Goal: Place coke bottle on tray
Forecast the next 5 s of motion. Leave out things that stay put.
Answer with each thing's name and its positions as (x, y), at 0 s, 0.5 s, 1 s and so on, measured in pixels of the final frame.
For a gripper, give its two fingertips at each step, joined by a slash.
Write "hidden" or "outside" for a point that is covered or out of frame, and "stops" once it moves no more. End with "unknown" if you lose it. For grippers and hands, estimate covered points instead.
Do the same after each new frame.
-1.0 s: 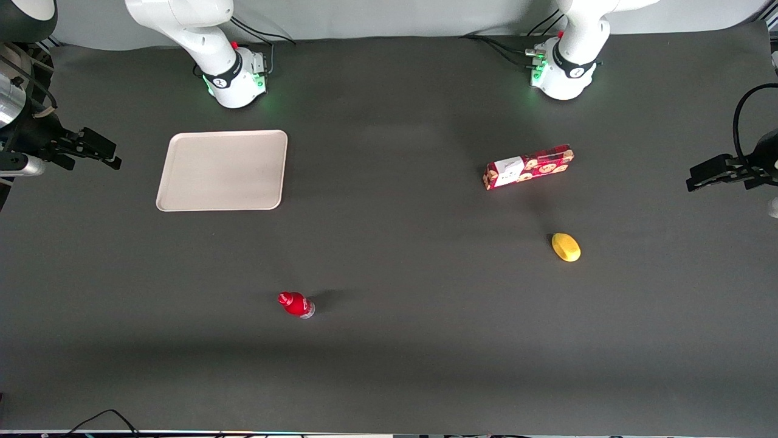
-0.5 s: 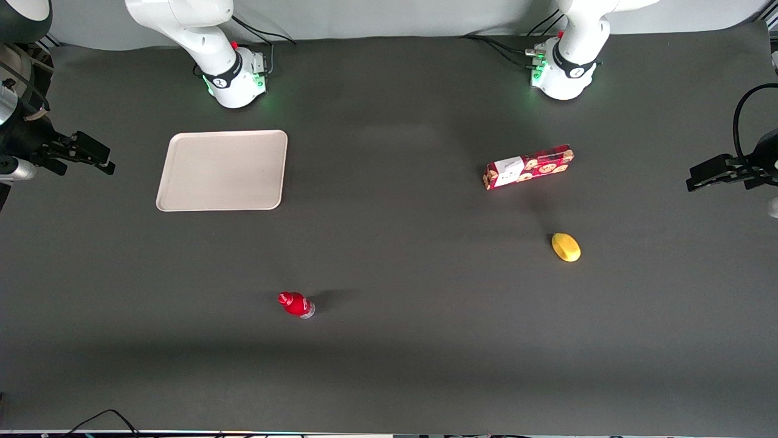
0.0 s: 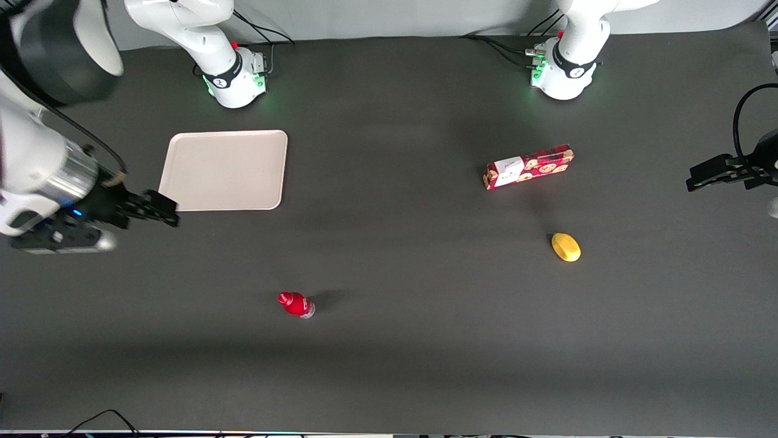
red coke bottle: (297, 304) (297, 304) (297, 304) (297, 304) (297, 304) (297, 304) (294, 302) (249, 264) (204, 226) (147, 185) (146, 172)
gripper: (129, 224)/(175, 222) (214, 272)/(256, 271) (265, 292)/(303, 292) (269, 299)/(305, 299) (271, 301)/(300, 301) (281, 303)/(293, 303) (280, 304)/(292, 304) (254, 264)/(269, 264) (178, 212)/(194, 210) (116, 173)/(130, 170) (119, 156)/(132, 153)

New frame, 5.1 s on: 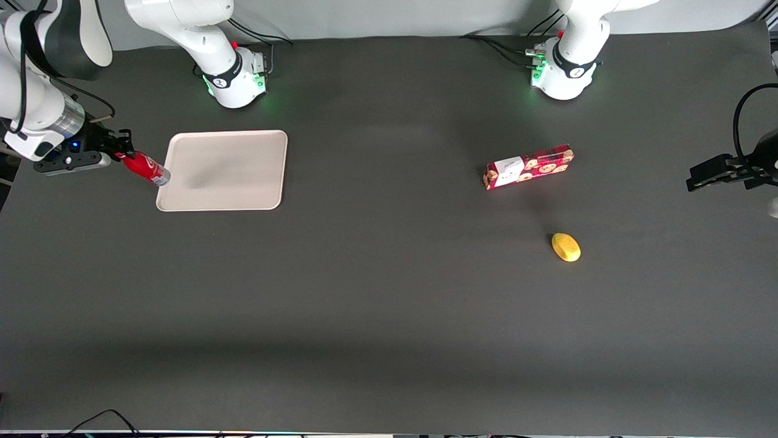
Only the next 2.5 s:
red coke bottle: (146, 168) (161, 172) stops
gripper: (120, 158)/(133, 156) (136, 165)/(148, 163) (145, 167)/(156, 165) (139, 167)/(161, 164) (108, 177)/(143, 172) (91, 183)/(135, 183)

